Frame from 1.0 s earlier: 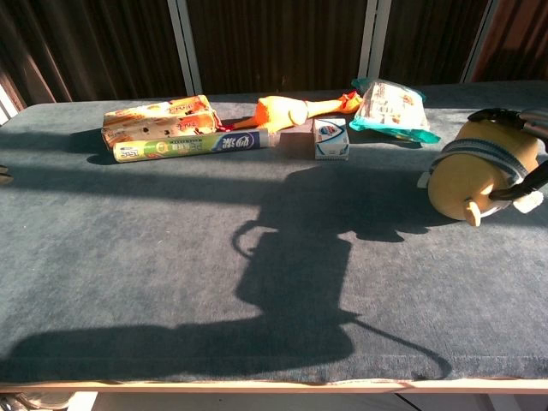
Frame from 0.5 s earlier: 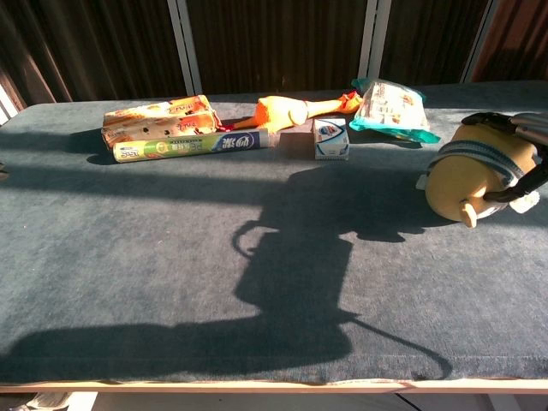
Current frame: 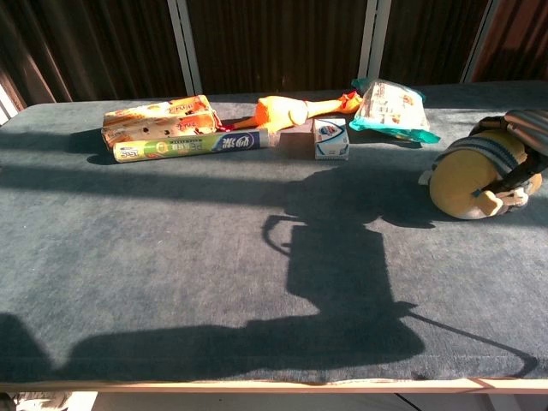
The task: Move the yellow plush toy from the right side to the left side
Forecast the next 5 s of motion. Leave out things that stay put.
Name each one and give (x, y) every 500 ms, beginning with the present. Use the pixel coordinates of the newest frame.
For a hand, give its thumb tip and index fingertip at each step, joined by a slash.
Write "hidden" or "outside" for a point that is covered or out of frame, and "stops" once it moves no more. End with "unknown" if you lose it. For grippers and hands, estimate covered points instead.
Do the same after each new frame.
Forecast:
yellow plush toy: (484, 174) (366, 147) (248, 199) (240, 218) (243, 217) (243, 217) (243, 217) (244, 219) (243, 224) (223, 209) (133, 173)
left robot hand: outside outside outside outside outside outside (158, 252)/(200, 140) (237, 266)/(277, 170) (234, 286)/(279, 194) (224, 249)/(250, 173) (127, 212)/(156, 139)
right robot hand: (479, 191)/(470, 134) (371, 168)/(358, 95) (261, 217)/(241, 149) (275, 208)/(251, 117) (360, 177)/(334, 65) outside outside outside outside outside outside

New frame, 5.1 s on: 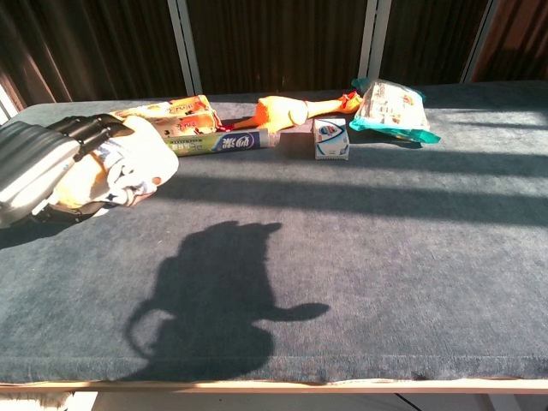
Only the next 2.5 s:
yellow plush toy: (111, 165) (70, 202) (71, 221) (70, 226) stops
left robot hand: (103, 205)/(134, 131) (63, 235)/(93, 162) (56, 256)/(88, 161) (30, 234)/(65, 126) outside outside

